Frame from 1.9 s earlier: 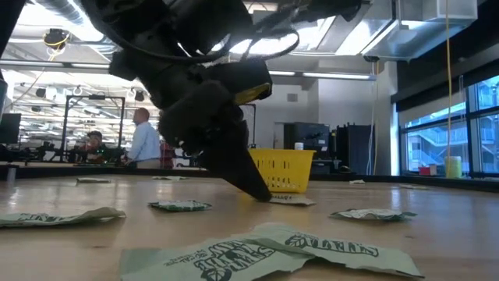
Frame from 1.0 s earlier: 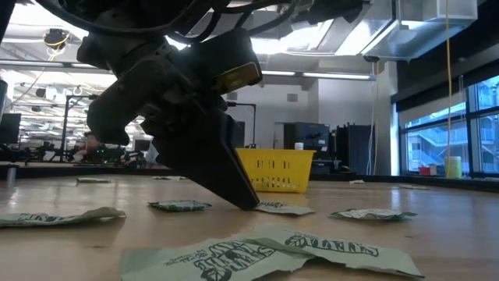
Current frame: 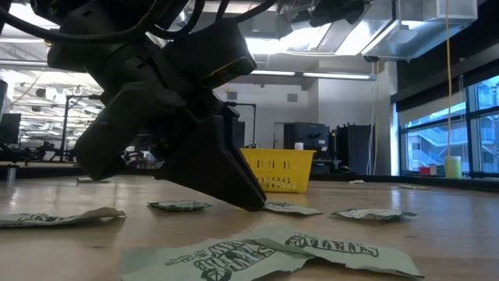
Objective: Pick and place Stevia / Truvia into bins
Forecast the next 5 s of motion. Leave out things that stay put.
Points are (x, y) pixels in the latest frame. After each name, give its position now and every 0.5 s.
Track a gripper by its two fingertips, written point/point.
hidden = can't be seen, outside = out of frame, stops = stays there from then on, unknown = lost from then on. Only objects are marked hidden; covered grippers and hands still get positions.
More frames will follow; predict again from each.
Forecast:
light green Stevia packet: (290, 208) (289, 208) (287, 208) (268, 196) (284, 92) (279, 140) hidden hidden hidden hidden hidden
green and white Truvia packet: (179, 205) (179, 205) (179, 205) (179, 205) (179, 205) (179, 205) (179, 205) (179, 205) (179, 205) (182, 204) (192, 196)
robot's left gripper: (256, 215)/(253, 222) (253, 227)/(251, 231) (243, 233)/(242, 235) (248, 213)/(248, 213) (276, 99)/(276, 99) (265, 143)/(265, 143) (273, 117)/(275, 115) (217, 121)/(211, 119) (191, 187)/(181, 189) (183, 213)/(180, 214) (190, 197)/(190, 197)
robot's right gripper: (315, 17)/(314, 24) (315, 17)/(314, 24) (316, 17)/(314, 24) (315, 17)/(314, 24) (314, 16)/(313, 23) (314, 17)/(312, 24) (316, 20)/(314, 27) (317, 21)/(315, 28) (316, 22)/(314, 28) (318, 22)/(316, 29) outside/(345, 3)

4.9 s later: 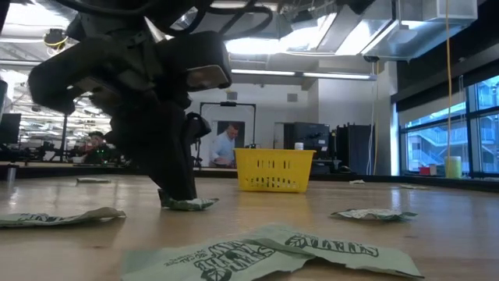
green and white Truvia packet: (186, 202) (217, 173) (249, 144) (267, 126) hidden hidden hidden hidden hidden hidden hidden
green and white Truvia packet: (373, 214) (373, 214) (373, 214) (373, 214) (373, 214) (372, 212) (368, 207) (365, 202) (334, 143) (284, 126) hidden
robot's left gripper: (187, 207)/(187, 207) (258, 107)/(258, 106) (271, 121)/(271, 121) (260, 135)/(260, 135) (256, 155)/(257, 155) (285, 128)/(287, 126) (317, 75)/(319, 71) (319, 70)/(320, 67) (305, 14)/(304, 9) (219, 64)/(217, 61) (190, 92)/(188, 90)
robot's right gripper: outside/(339, 1) (371, 16)/(355, 28) (386, 42)/(369, 55) (391, 96)/(372, 104) (398, 169)/(377, 171) (395, 190)/(376, 190) (394, 224)/(375, 220) (386, 229)/(385, 229) (346, 128)/(346, 128) (284, 119)/(284, 119) (283, 157)/(283, 157)

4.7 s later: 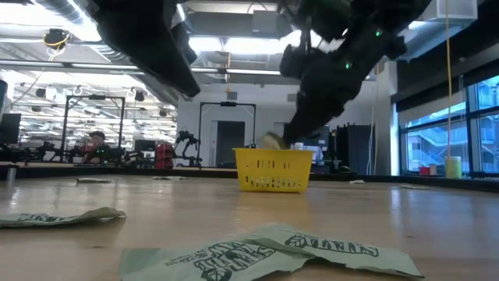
light green Stevia packet: (58, 219) (58, 219) (58, 219) (60, 218) (63, 218) (68, 193) (210, 101) (257, 117) hidden hidden hidden
robot's left gripper: (194, 91)/(192, 89) (184, 91)/(180, 87) (129, 136)/(116, 132) (95, 218)/(71, 220) (86, 252)/(81, 253) (103, 216)/(102, 216) (251, 74)/(251, 74) (273, 111)/(273, 111) (273, 144)/(274, 144) (287, 128)/(291, 124) (294, 118)/(298, 113)
robot's right gripper: (282, 144)/(282, 144) (283, 156)/(283, 156) (284, 157)/(284, 157) (285, 158)/(285, 158) (291, 159)/(291, 159) (294, 98)/(293, 102) (347, 80)/(344, 87) (432, 96)/(426, 103) outside outside outside

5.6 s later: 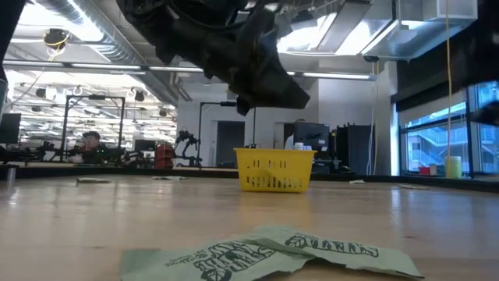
light green Stevia packet: hidden (382, 91) (301, 74) (287, 105) hidden hidden hidden hidden hidden hidden hidden
light green Stevia packet: (334, 249) (334, 249) (334, 249) (334, 249) (334, 249) (334, 249) (338, 245) (345, 237) (326, 227) (311, 207) (299, 148)
light green Stevia packet: (214, 261) (214, 261) (214, 261) (214, 261) (214, 261) (214, 261) (221, 257) (232, 250) (216, 247) (196, 251) (191, 257)
robot's left gripper: (306, 103)/(309, 98) (317, 55)/(316, 48) (287, 61)/(285, 53) (280, 84)/(278, 77) (279, 99)/(277, 93) (310, 114)/(304, 108) (292, 185)/(278, 187) (279, 254)/(270, 261) (264, 262)/(264, 262) (259, 229)/(259, 230) (268, 146)/(268, 146)
robot's right gripper: outside (386, 87)/(386, 87) (299, 62)/(299, 62) (291, 132)/(291, 132) (290, 146)/(290, 146) (292, 120)/(293, 122) (295, 122)/(296, 124) (298, 124)/(298, 126) (299, 125)/(300, 128) (305, 130)/(305, 132) (309, 133)/(309, 135)

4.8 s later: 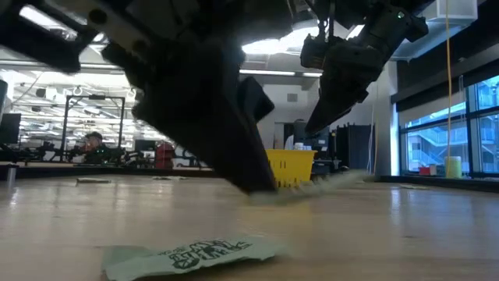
light green Stevia packet: (307, 189) (286, 87) (284, 119) hidden hidden hidden hidden hidden hidden hidden hidden
light green Stevia packet: (191, 257) (191, 257) (191, 257) (191, 257) (191, 257) (191, 257) (192, 257) (199, 256) (218, 221) (260, 90) (268, 120)
robot's left gripper: (270, 194)/(270, 194) (266, 94)/(266, 94) (272, 123)/(272, 123) (264, 137)/(266, 136) (257, 46)/(254, 40) (245, 70)/(220, 55) (229, 205)/(201, 210) (219, 272)/outside (182, 252)/(180, 252) (269, 84)/(269, 84) (269, 132)/(269, 132)
robot's right gripper: (307, 132)/(308, 134) (322, 142)/(322, 143) (332, 138)/(332, 140) (348, 146)/(347, 147) (347, 145)/(346, 146) (336, 141)/(335, 143) (336, 144)/(336, 145) (337, 146)/(336, 147) (337, 146)/(337, 147) (348, 124)/(349, 127) (362, 103)/(367, 107)

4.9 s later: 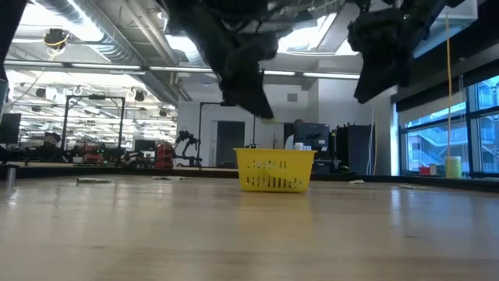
light green Stevia packet: (413, 187) (413, 187) (413, 187) (413, 187) (408, 185) (352, 140) (283, 113) hidden hidden hidden hidden
robot's left gripper: (271, 122)/(271, 122) (265, 144)/(266, 143) (264, 102)/(266, 100) (256, 79)/(258, 77) (247, 86)/(249, 84) (212, 85)/(213, 84) (171, 109)/(173, 107) (148, 135)/(149, 134) (143, 139)/(144, 138) (112, 148)/(111, 148) (101, 174)/(102, 175)
robot's right gripper: (356, 98)/(360, 102) (391, 133)/(398, 134) (409, 169)/(418, 169) (415, 186)/(423, 186) (422, 193)/(424, 193) (360, 145)/(360, 145) (286, 102)/(287, 102) (275, 145)/(275, 145) (276, 154)/(276, 154) stops

